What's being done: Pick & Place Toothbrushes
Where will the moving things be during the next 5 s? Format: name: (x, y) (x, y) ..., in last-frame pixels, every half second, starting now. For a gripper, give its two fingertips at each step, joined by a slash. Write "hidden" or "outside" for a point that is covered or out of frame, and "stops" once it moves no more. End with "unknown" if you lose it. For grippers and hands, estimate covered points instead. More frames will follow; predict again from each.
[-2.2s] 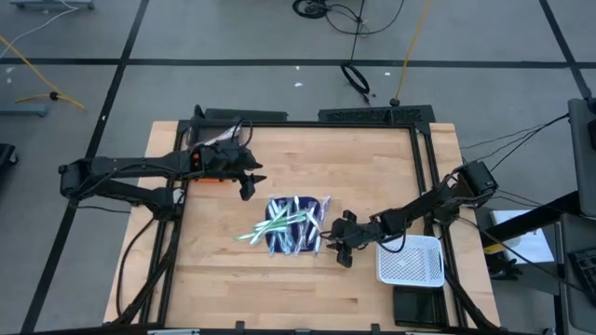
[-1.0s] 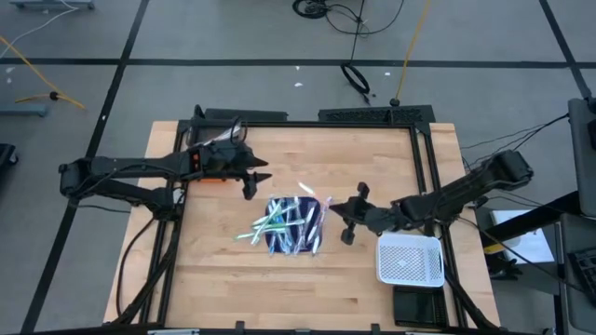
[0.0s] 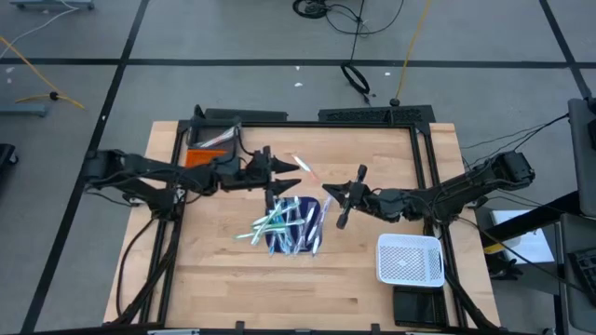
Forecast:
pink wrapped toothbrush: (308, 170) (308, 170) (308, 172) (305, 175) (292, 168) (262, 145) (237, 134) (222, 135) stops
robot's left gripper: (300, 168)/(302, 180) (305, 165)/(306, 178) (304, 160)/(306, 172) (304, 163)/(305, 170) (306, 171)/(306, 172) (285, 149)/(285, 149) (235, 120)/(236, 121) (219, 116)/(219, 116) (215, 121)/(215, 121) (212, 120)/(217, 125) (220, 120)/(230, 129)

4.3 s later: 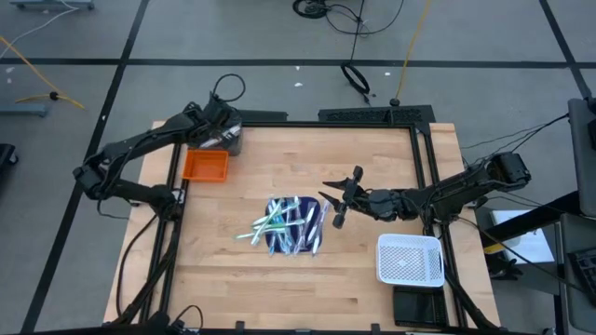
green wrapped toothbrush: (267, 223) (267, 223) (267, 223) (267, 223) (267, 223) (268, 222) (270, 219) (278, 211) (283, 206) stops
robot's left gripper: (213, 121)/(216, 123) (211, 117)/(220, 124) (242, 148)/(247, 157) (253, 191)/(258, 201) (263, 212)/(267, 221) (266, 215)/(270, 224) (272, 220)/(272, 220) (280, 205)/(280, 205) (279, 207)/(279, 208) (267, 197)/(269, 207) (264, 200)/(267, 213)

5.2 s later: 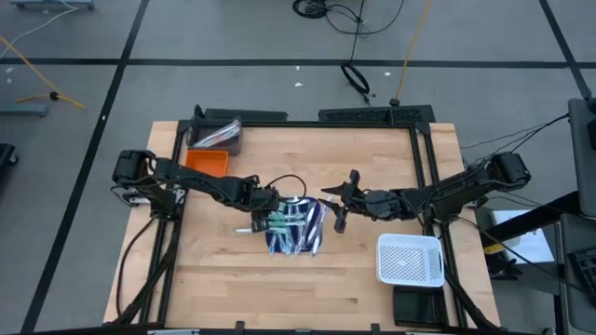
green wrapped toothbrush: (284, 205) (289, 190) (299, 187) (313, 191) (319, 191) (318, 193) (321, 203) (351, 234) (384, 263) (410, 284) (421, 291)
robot's left gripper: (264, 201)/(266, 210) (266, 203)/(266, 203) (290, 197)/(290, 198) (301, 202)/(301, 203) (302, 199)/(302, 199) (302, 201)/(303, 202) (302, 200)/(303, 204) (294, 204)/(295, 211) stops
robot's right gripper: (318, 198)/(321, 191) (319, 198)/(321, 191) (318, 199)/(321, 192) (314, 197)/(316, 189) (313, 201)/(314, 193) (313, 198)/(314, 190) (315, 202)/(315, 201) (347, 233)/(347, 232) (390, 281)/(390, 280) (410, 288)/(410, 287) (418, 289)/(419, 289)

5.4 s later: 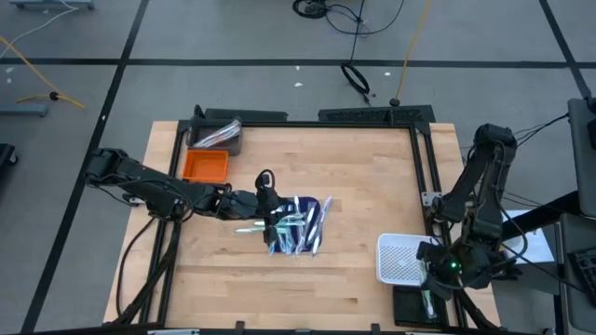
green wrapped toothbrush: (426, 292) (431, 295) (426, 297) (411, 302) (404, 305) stops
green wrapped toothbrush: (278, 217) (278, 217) (278, 217) (278, 217) (278, 217) (278, 217) (278, 217) (278, 217) (279, 213) (279, 210) (288, 204)
robot's left gripper: (294, 204)/(296, 211) (296, 203)/(297, 211) (296, 203)/(297, 211) (296, 202)/(297, 210) (296, 202)/(297, 210) (292, 203)/(294, 211) (274, 203)/(276, 209) (262, 208)/(263, 215) (263, 212)/(264, 217) (263, 215)/(264, 220) (274, 208)/(274, 209)
robot's right gripper: (424, 290)/(424, 289) (430, 295)/(431, 293) (427, 292)/(429, 288) (425, 291)/(427, 286) (407, 275)/(407, 272) (366, 248)/(365, 243) (335, 216)/(335, 211) (324, 198)/(325, 193) stops

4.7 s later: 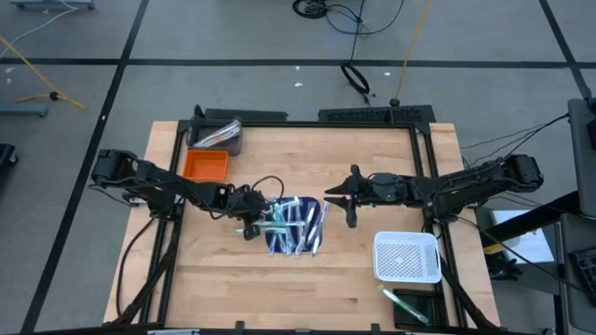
green wrapped toothbrush: (279, 208) (293, 201) (307, 194) (315, 194) (315, 192) (316, 193) (317, 194) (317, 194) (335, 204) (373, 241) (410, 278)
robot's left gripper: (264, 216)/(264, 216) (285, 203)/(286, 204) (299, 202)/(299, 203) (310, 205)/(310, 206) (310, 201)/(310, 203) (310, 203)/(310, 205) (310, 204)/(310, 205) (309, 203)/(310, 206) (306, 201)/(306, 204) stops
robot's right gripper: (324, 198)/(325, 192) (323, 203)/(323, 198) (317, 200)/(317, 194) (315, 199)/(315, 194) (316, 206)/(315, 202) (315, 202)/(315, 192) (314, 194)/(315, 184) (315, 190)/(315, 189) (329, 195)/(329, 195) (372, 246)/(372, 245) (402, 274)/(402, 274)

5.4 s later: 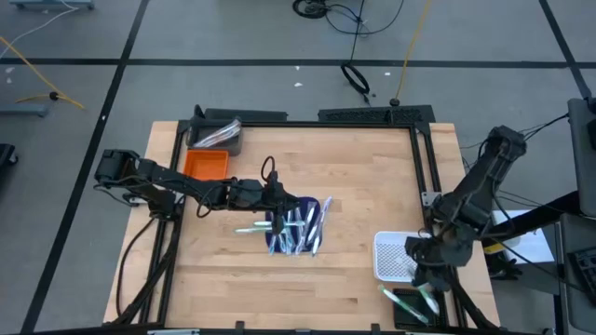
green wrapped toothbrush: (424, 292) (426, 294) (416, 289) (407, 294) (398, 297) stops
robot's left gripper: (303, 201)/(303, 204) (303, 201)/(303, 204) (303, 201)/(303, 204) (303, 201)/(303, 204) (303, 201)/(303, 204) (300, 204)/(300, 207) (286, 216)/(286, 218) (284, 219)/(284, 225) (284, 218)/(285, 225) (286, 222)/(287, 228) (290, 216)/(290, 218)
robot's right gripper: (415, 287)/(415, 286) (417, 288)/(417, 287) (414, 288)/(414, 284) (412, 294)/(412, 289) (409, 293)/(408, 288) (365, 253)/(364, 248) (347, 214)/(347, 209) (340, 209)/(340, 204) stops

